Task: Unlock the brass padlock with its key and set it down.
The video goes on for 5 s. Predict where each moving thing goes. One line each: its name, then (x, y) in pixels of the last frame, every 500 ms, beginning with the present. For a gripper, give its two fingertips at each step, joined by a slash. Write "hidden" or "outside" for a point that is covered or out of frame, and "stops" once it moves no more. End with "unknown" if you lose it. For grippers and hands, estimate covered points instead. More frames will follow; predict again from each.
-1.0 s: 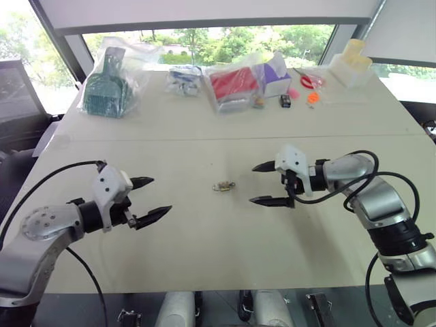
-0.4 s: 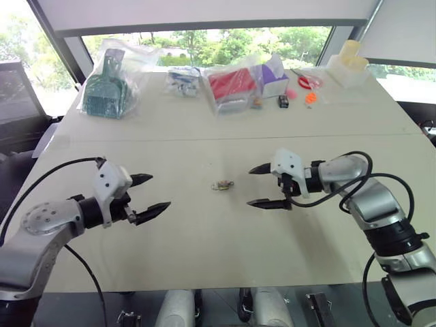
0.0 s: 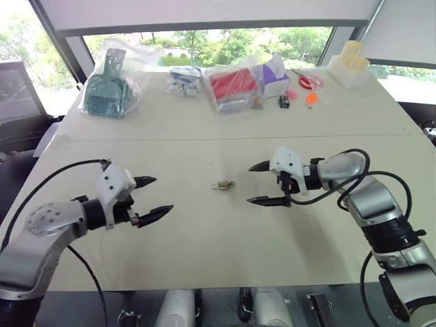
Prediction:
brass padlock with key: (223, 185) (223, 185) (223, 185) (222, 185) (213, 168) (213, 165) (215, 161) (215, 160) (213, 164) (212, 170) (209, 169)
left gripper: (157, 179)/(174, 205) (191, 168)/(204, 191) (222, 171)/(229, 195) (227, 180)/(228, 189) (217, 164)/(219, 173) (219, 161)/(221, 172) (221, 157)/(223, 167) (221, 156)/(223, 166) (220, 159)/(222, 170) (219, 165)/(219, 176) (216, 166)/(217, 175)
right gripper: (248, 170)/(246, 200) (247, 168)/(243, 198) (261, 178)/(251, 208) (263, 174)/(252, 203) (252, 167)/(240, 193) (225, 176)/(233, 141) (227, 162)/(226, 151) (224, 161)/(224, 156) (220, 164)/(221, 162) (220, 171)/(220, 164) (220, 173)/(217, 143)

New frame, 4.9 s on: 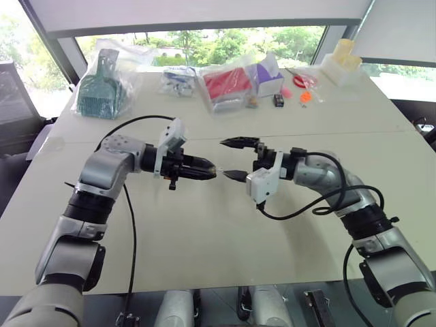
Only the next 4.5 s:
brass padlock with key: (209, 170) (210, 166) (208, 168) (207, 168) (212, 170) (212, 170) (211, 169) (210, 169) (220, 172) (224, 177)
left gripper: (215, 167)/(217, 176) (216, 163)/(218, 172) (215, 163)/(215, 172) (218, 161)/(218, 189) (187, 136)/(193, 155) (200, 155)/(203, 162) (203, 167)/(204, 170) (199, 166)/(200, 169) (187, 165)/(188, 168) (181, 167)/(182, 169)
right gripper: (223, 172)/(219, 142) (213, 175)/(211, 150) (211, 174)/(211, 165) (208, 172)/(207, 164) (211, 174)/(210, 167) (211, 173)/(210, 167) (210, 173)/(209, 166) (209, 173)/(208, 166) (217, 176)/(218, 170) (220, 180)/(221, 176)

